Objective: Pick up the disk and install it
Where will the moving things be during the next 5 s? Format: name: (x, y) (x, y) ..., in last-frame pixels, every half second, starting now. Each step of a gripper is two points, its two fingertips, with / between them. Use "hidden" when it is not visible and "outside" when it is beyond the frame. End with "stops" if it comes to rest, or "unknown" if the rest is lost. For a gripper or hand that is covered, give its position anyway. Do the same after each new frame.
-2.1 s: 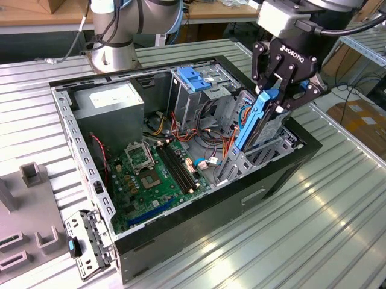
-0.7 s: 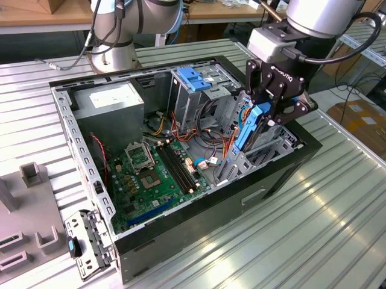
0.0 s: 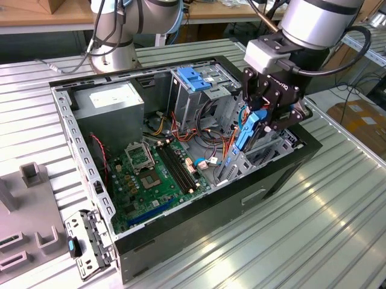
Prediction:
hard disk in blue caddy: (259, 135) (257, 138) (253, 145) (249, 155) stops
gripper: (252, 125)/(261, 135) (250, 129)/(259, 139) (250, 130)/(259, 140) (249, 129)/(261, 141) (248, 130)/(260, 142) (251, 133)/(257, 140) (254, 137)/(254, 137) (255, 137)/(255, 137) (256, 136)/(256, 136) (258, 135)/(258, 135) (260, 134)/(261, 134)

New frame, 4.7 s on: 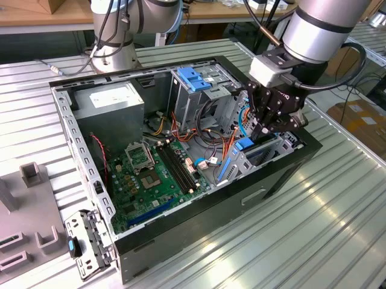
gripper: (259, 135)/(260, 135) (260, 134)/(261, 134) (264, 132)/(265, 133) (270, 130)/(270, 130) (272, 127)/(272, 127) (275, 122)/(275, 122) (276, 120)/(276, 120) (276, 120)/(276, 120) (277, 119)/(277, 120) (278, 119)/(279, 119) (280, 118)/(280, 118)

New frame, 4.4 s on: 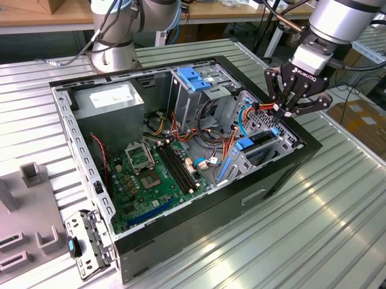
gripper: (278, 119)/(279, 119) (279, 118)/(279, 118) (281, 117)/(281, 118) (280, 115)/(281, 116) (280, 113)/(280, 114) (279, 111)/(280, 111) (279, 109)/(279, 109) (279, 108)/(280, 108) (276, 106)/(285, 109) stops

